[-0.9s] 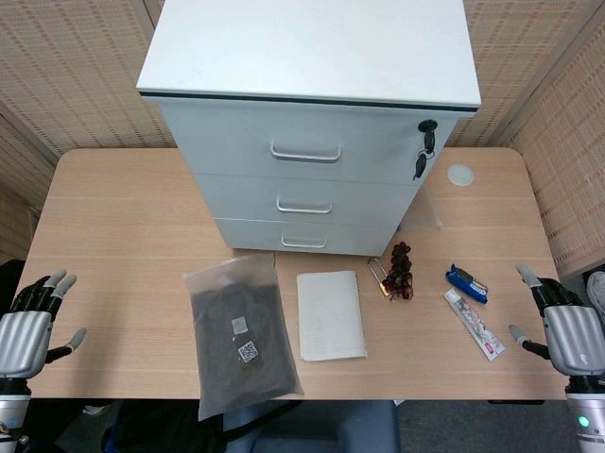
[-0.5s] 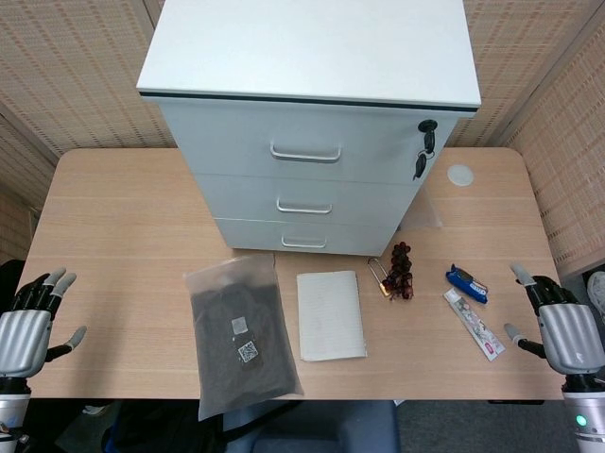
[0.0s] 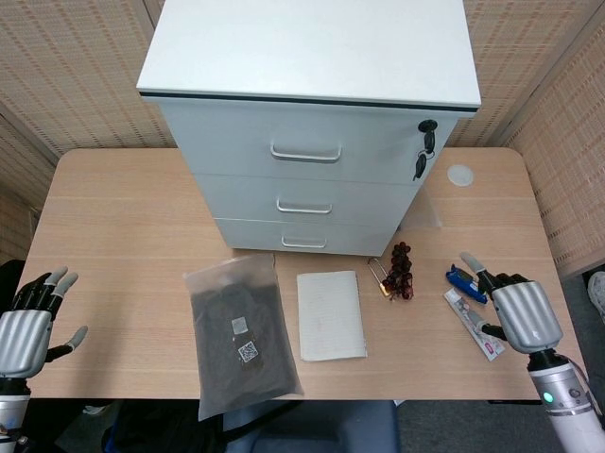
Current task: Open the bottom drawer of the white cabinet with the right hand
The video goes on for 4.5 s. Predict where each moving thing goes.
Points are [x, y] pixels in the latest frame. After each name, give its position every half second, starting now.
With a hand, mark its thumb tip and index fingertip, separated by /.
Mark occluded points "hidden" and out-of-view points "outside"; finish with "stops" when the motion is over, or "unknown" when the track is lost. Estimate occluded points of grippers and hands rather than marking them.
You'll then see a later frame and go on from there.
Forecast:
white cabinet bottom drawer: [304, 237] [304, 237] [304, 237] [304, 237] [304, 238] [304, 241] [303, 247] [302, 254] [302, 262] [302, 264]
right hand: [470, 312]/[462, 254] [396, 286]/[376, 249] [365, 278]/[343, 245] [343, 273]/[321, 242] [339, 272]/[317, 242] [338, 277]/[315, 248] [336, 289]/[312, 261] [334, 306]/[308, 278] [328, 326]/[300, 299] [329, 336]/[293, 308]

